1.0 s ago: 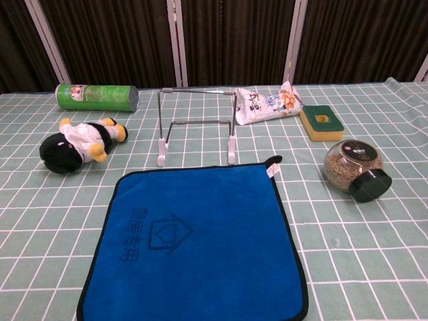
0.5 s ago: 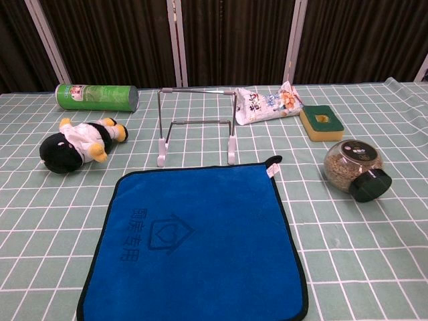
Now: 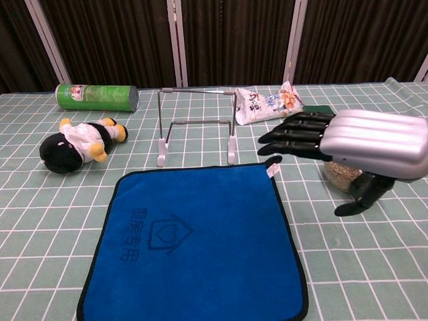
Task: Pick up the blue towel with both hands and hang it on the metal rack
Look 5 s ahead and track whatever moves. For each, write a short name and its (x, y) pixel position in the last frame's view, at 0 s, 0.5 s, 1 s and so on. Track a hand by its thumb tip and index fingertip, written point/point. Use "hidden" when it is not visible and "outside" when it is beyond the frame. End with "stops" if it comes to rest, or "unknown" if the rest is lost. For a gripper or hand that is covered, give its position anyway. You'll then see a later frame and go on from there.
left robot hand: outside outside outside outside outside outside (18, 200)/(61, 151) (58, 221)/(99, 181) (85, 236)/(126, 202) (100, 237)/(139, 208) (113, 231)/(149, 207)
right robot hand: (336, 213)/(258, 152) (306, 225)/(231, 175) (293, 225)/(222, 179) (283, 226)/(217, 185) (270, 219)/(215, 186) (263, 215)/(240, 204) (257, 212)/(247, 208) (253, 209)/(244, 206) (255, 208)/(245, 204) (258, 207)/(248, 203) (258, 206)/(248, 202)

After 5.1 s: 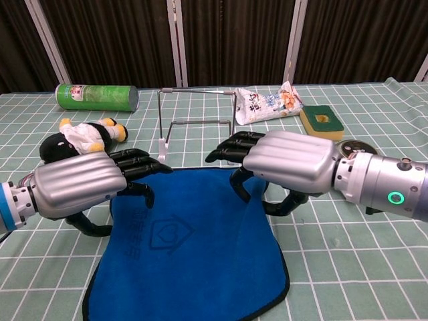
blue towel: (189, 241) (193, 241) (199, 225) (200, 168) (194, 85) (195, 82) (193, 99) (191, 111) (186, 124) stops
left robot hand: (115, 229)/(150, 207) (125, 226)/(147, 215) (126, 202)/(138, 195) (125, 137)/(137, 126) (123, 53)/(133, 38) (124, 53)/(132, 38) (122, 76)/(129, 61) (118, 93)/(129, 73) (112, 107)/(140, 53) (72, 110)/(84, 47) outside
right robot hand: (258, 205)/(248, 201) (259, 203)/(249, 200) (263, 179)/(250, 172) (263, 112)/(247, 104) (259, 27)/(244, 22) (262, 36)/(248, 24) (261, 64)/(246, 49) (262, 80)/(246, 59) (263, 97)/(240, 40) (296, 87)/(269, 19) outside

